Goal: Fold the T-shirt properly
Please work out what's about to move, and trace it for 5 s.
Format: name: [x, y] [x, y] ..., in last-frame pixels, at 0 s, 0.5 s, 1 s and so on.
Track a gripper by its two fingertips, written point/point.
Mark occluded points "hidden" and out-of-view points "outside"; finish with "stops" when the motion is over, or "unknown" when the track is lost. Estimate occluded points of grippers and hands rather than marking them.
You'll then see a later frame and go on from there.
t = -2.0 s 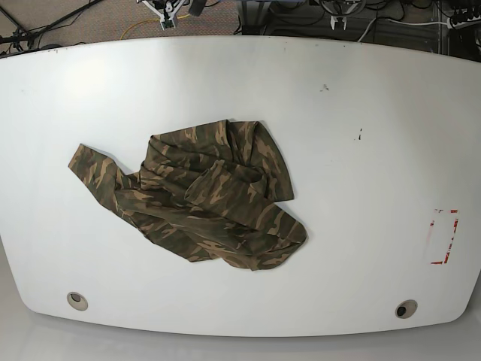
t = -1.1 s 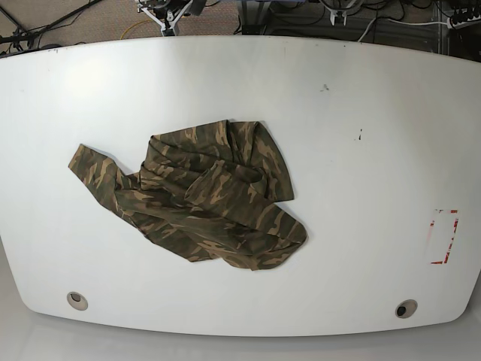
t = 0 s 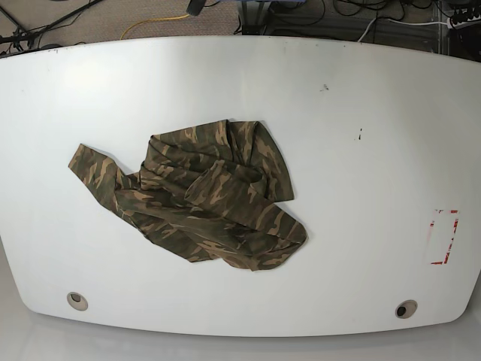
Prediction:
camouflage T-shirt: [204, 196] [204, 196] [204, 196] [204, 196] [204, 196] [204, 196] [204, 196] [203, 192] [200, 183] [198, 166] [198, 149]
robot's left gripper: outside outside [416, 21]/[389, 18] [416, 46]/[379, 45] [412, 71]/[376, 71] [411, 87]/[375, 87] [410, 86]/[374, 87] [411, 96]/[375, 97] [412, 105]/[376, 107] [398, 120]/[362, 118] [399, 137]/[363, 136]
robot's right gripper: outside outside [135, 38]/[125, 39] [136, 110]/[125, 110] [148, 184]/[118, 186] [146, 237]/[120, 234] [175, 255]/[151, 255] [177, 241]/[153, 243] [179, 229]/[178, 229] [159, 176]/[158, 176] [157, 185]/[131, 186]

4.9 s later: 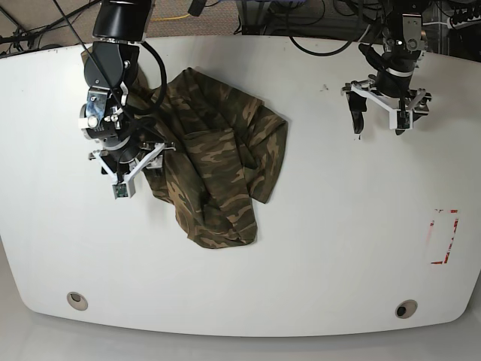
camouflage T-shirt: [198, 149] [198, 150] [198, 150] [198, 150] [198, 150] [198, 150] [198, 150] [210, 153] [232, 181] [265, 223] [280, 232]
robot's left gripper: [399, 136]/[363, 135] [398, 136]/[362, 135] [377, 136]/[342, 132] [334, 163]/[300, 157] [308, 186]/[275, 179] [276, 202]/[245, 194] [260, 198]/[259, 198] [304, 191]/[302, 191] [368, 211]/[366, 210] [431, 285]/[429, 285] [452, 252]/[450, 252]
robot's right gripper: [159, 178]/[135, 179] [160, 193]/[139, 192] [170, 194]/[155, 193] [162, 192]/[161, 192] [161, 193]/[159, 193] [160, 193]/[158, 193] [160, 193]/[159, 193] [149, 207]/[147, 207] [123, 256]/[122, 256] [103, 333]/[101, 333] [81, 293]/[79, 293]

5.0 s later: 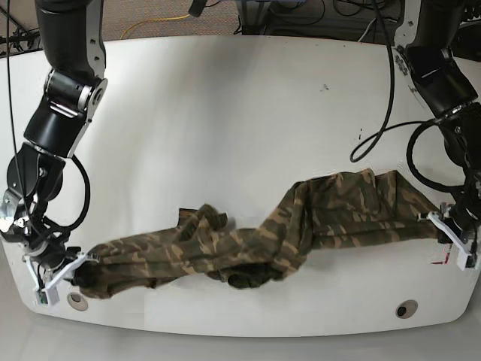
camouflage T-shirt: [280, 232] [238, 183] [242, 162] [246, 160] [247, 159] [247, 159] [247, 156] [242, 160] [240, 212] [295, 293] [279, 252]
robot's left gripper: [452, 252]/[450, 252] [435, 170]/[434, 170] [439, 140]/[438, 140] [439, 139]/[437, 139] [439, 139]/[437, 139] [439, 139]/[437, 139] [438, 141]/[437, 140] [430, 156]/[428, 156] [449, 220]/[447, 220] outside outside
robot's right gripper: [81, 293]/[79, 293] [94, 196]/[92, 195] [90, 168]/[71, 166] [123, 210]/[96, 211] [165, 231]/[141, 231] [184, 222]/[160, 224] [195, 213]/[190, 214] [176, 211]/[175, 211] [127, 295]/[125, 295] outside [52, 335]/[51, 336]

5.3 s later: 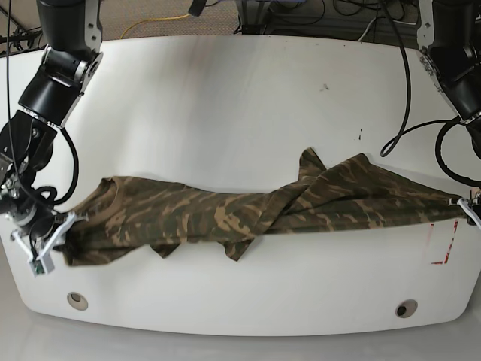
camouflage T-shirt: [257, 209] [246, 177] [234, 156] [234, 154] [234, 151] [234, 149] [234, 149] [233, 162] [228, 196] [236, 233] [245, 268]
robot's left gripper: [477, 232]/[476, 232] [461, 179]/[459, 178] [461, 150]/[459, 150] [460, 140]/[459, 140] [455, 138]/[454, 138] [450, 138]/[448, 138] [449, 138]/[448, 138] [450, 141]/[448, 141] [453, 201]/[451, 201] [476, 266]/[474, 266] outside
robot's right gripper: [70, 263]/[68, 264] [95, 165]/[93, 165] [102, 135]/[101, 136] [113, 136]/[89, 141] [111, 178]/[86, 178] [149, 204]/[126, 203] [187, 212]/[164, 212] [168, 221]/[168, 221] [131, 281]/[131, 281] [93, 355]/[92, 355] [57, 335]/[57, 335]

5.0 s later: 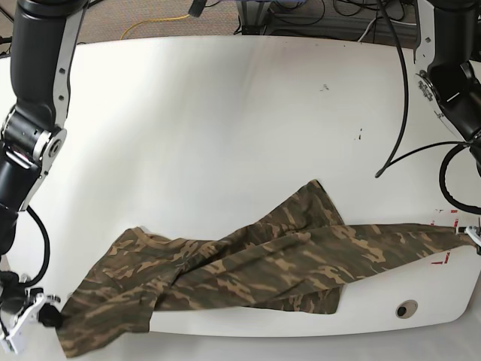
camouflage T-shirt: [245, 268] [253, 238] [260, 209] [260, 202] [256, 185] [254, 179] [254, 179] [254, 179] [254, 179] [254, 179] [250, 196]
robot's left gripper: outside [464, 201]/[462, 201] [462, 156]/[461, 156] [458, 139]/[456, 138] [466, 138]/[465, 138] [464, 137]/[463, 137] [457, 135]/[456, 135] stops
robot's right gripper: [57, 335]/[57, 335] [77, 244]/[76, 244] [88, 172]/[88, 172] [94, 139]/[94, 139] [80, 124]/[80, 124] [92, 137]/[69, 142] [124, 202]/[101, 206] [162, 246]/[141, 247] [181, 235]/[160, 235] [209, 241]/[188, 242] [200, 246]/[199, 246]

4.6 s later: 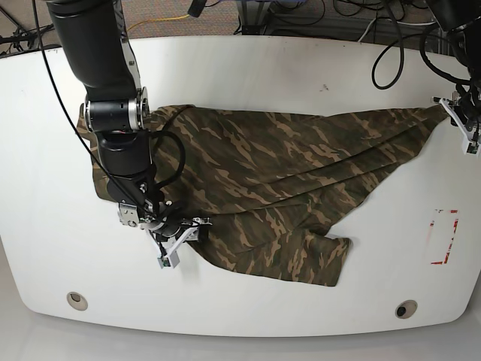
camouflage T-shirt: [254, 179] [249, 200] [245, 222] [242, 248] [241, 282] [243, 294] [253, 224] [253, 184] [247, 166] [243, 154] [241, 151]
robot's left gripper: [458, 131]/[456, 131] [459, 139]/[458, 139] [475, 191]/[473, 191] outside outside outside outside [472, 145]/[471, 145] [461, 125]/[460, 125] [448, 147]/[447, 147] [451, 150]/[426, 141]
robot's right gripper: [206, 242]/[190, 241] [195, 253]/[194, 253] [158, 296]/[157, 296] outside outside [44, 331]/[43, 332] [76, 231]/[75, 231] [85, 160]/[83, 161] [84, 105]/[83, 105] [80, 88]/[79, 88] [86, 87]/[57, 89]

